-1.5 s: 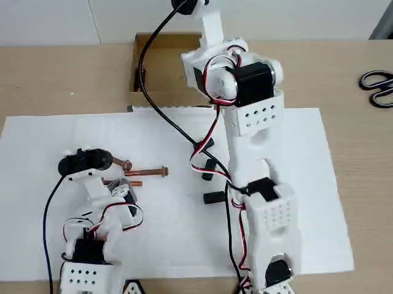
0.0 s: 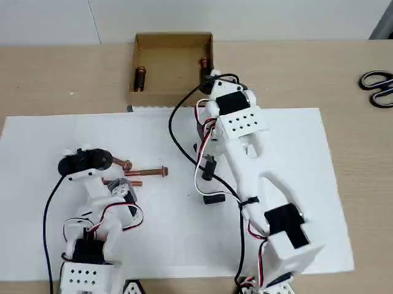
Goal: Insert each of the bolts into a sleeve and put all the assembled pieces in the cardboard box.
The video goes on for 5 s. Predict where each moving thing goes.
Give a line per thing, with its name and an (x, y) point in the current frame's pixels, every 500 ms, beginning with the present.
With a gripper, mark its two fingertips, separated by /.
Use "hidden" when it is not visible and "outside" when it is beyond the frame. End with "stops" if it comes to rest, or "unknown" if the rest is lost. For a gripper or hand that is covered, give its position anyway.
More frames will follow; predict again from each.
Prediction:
black sleeve: (209, 170) (209, 170) (209, 170) (209, 170) (208, 171) (208, 171) (206, 166) (203, 162) (209, 158) (231, 149) (247, 149)
right gripper: (204, 151)/(225, 151) (201, 156)/(222, 158) (198, 161)/(219, 166) (198, 163)/(218, 167) (198, 165)/(217, 169) (198, 167)/(216, 170) (197, 162)/(213, 165) (196, 158)/(211, 161) (203, 154)/(217, 156) (224, 145)/(238, 149) (241, 145)/(255, 149)

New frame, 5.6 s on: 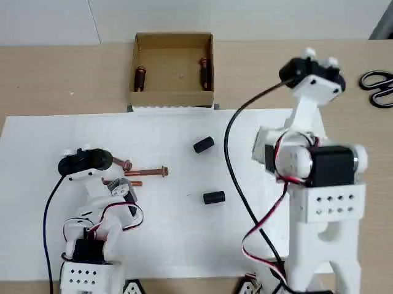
left gripper: (117, 180)/(122, 179) (117, 180)/(122, 179) (117, 180)/(122, 179) (115, 179)/(121, 178) (107, 173)/(112, 171) (93, 152)/(99, 151) (86, 154)/(95, 153) (77, 146)/(108, 146) (96, 132)/(125, 136) (115, 144)/(135, 160) (133, 153)/(147, 176)
right gripper: (265, 159)/(278, 163) (265, 165)/(278, 169) (265, 171)/(279, 174) (265, 176)/(279, 180) (266, 180)/(280, 184) (266, 187)/(279, 191) (266, 187)/(279, 191) (263, 190)/(277, 194) (261, 195)/(274, 199) stops

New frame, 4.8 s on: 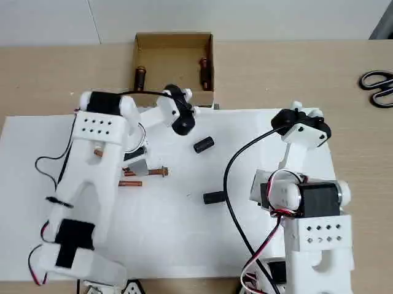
copper bolt: (147, 172) (147, 172) (147, 172) (147, 172) hidden hidden hidden (138, 127) hidden (95, 140) (111, 151)
left gripper: (126, 151)/(142, 175) (142, 156)/(154, 178) (148, 157)/(157, 182) (152, 158)/(158, 183) (151, 158)/(155, 173) (150, 154)/(153, 163) (146, 137)/(150, 145) (131, 117)/(139, 122) (95, 110)/(106, 112) (82, 130)/(96, 127) (93, 142)/(107, 135)
right gripper: (261, 195)/(274, 199) (261, 195)/(274, 199) (261, 195)/(274, 199) (261, 195)/(274, 199) (261, 195)/(274, 199) (261, 195)/(274, 199) (257, 193)/(271, 195) (249, 187)/(263, 186) (242, 182)/(257, 178) (227, 180)/(242, 174) (193, 187)/(206, 178)

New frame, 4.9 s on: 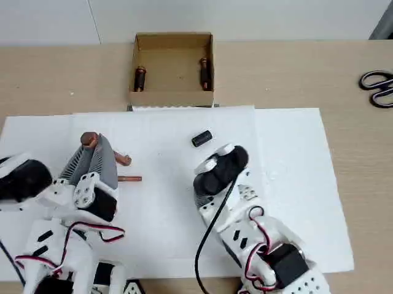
copper bolt: (106, 149) (133, 159) (150, 170) (150, 170) (153, 171) (156, 173) (164, 182) (169, 184) (173, 185) (174, 185) hidden
left gripper: (87, 140)/(101, 134) (116, 149)/(131, 142) (134, 160)/(149, 155) (135, 160)/(150, 155) (137, 160)/(152, 154) (141, 162)/(155, 156) (151, 173)/(165, 168) (156, 175)/(171, 175) (160, 175)/(177, 179) (150, 167)/(179, 173) (129, 169)/(143, 172)
right gripper: (198, 186)/(211, 177) (178, 190)/(190, 181) (170, 191)/(182, 181) (165, 194)/(177, 184) (164, 194)/(177, 184) (164, 193)/(177, 184) (167, 191)/(179, 182) (167, 190)/(179, 181) (167, 190)/(179, 180) (167, 190)/(179, 180) (191, 157)/(205, 149)

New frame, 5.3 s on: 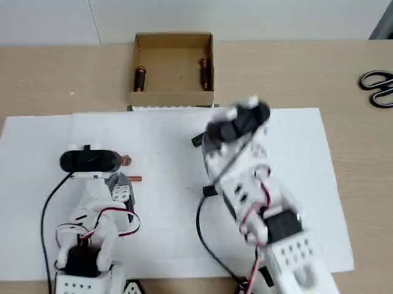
black sleeve: hidden hidden hidden (188, 61) hidden hidden hidden (195, 68) stops
copper bolt: hidden hidden (189, 54) (187, 61) (188, 64) hidden hidden (195, 70) stops
right gripper: (206, 137)/(220, 130) (194, 91)/(208, 86) (184, 56)/(198, 52) (182, 63)/(197, 59) (182, 66)/(202, 62) (184, 77)/(204, 74) (183, 100)/(204, 99) (186, 116)/(207, 117) (190, 126)/(211, 129) (188, 127)/(210, 134) (191, 132)/(211, 140)

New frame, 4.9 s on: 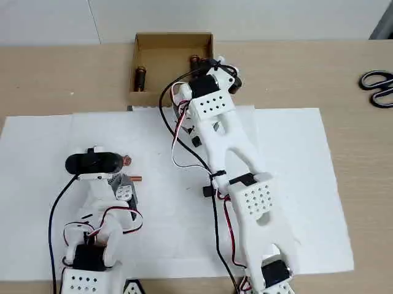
black sleeve: (202, 138) (203, 138) (204, 138) (205, 135) (207, 126) (223, 127) (248, 149) (273, 180) (288, 196) hidden hidden
left gripper: (117, 173)/(123, 173) (117, 173)/(123, 173) (117, 173)/(123, 173) (117, 173)/(123, 173) (117, 172)/(123, 171) (105, 159)/(111, 158) (86, 142)/(92, 141) (81, 139)/(88, 141) (92, 149)/(96, 160) (98, 152)/(100, 167) (105, 150)/(106, 164)
right gripper: (190, 132)/(211, 141) (193, 134)/(211, 139) (196, 135)/(211, 136) (198, 133)/(213, 132) (200, 125)/(215, 124) (216, 124)/(231, 125) (241, 144)/(255, 147) (266, 175)/(280, 179) (281, 192)/(295, 197) (281, 196)/(295, 200) (281, 196)/(295, 201)

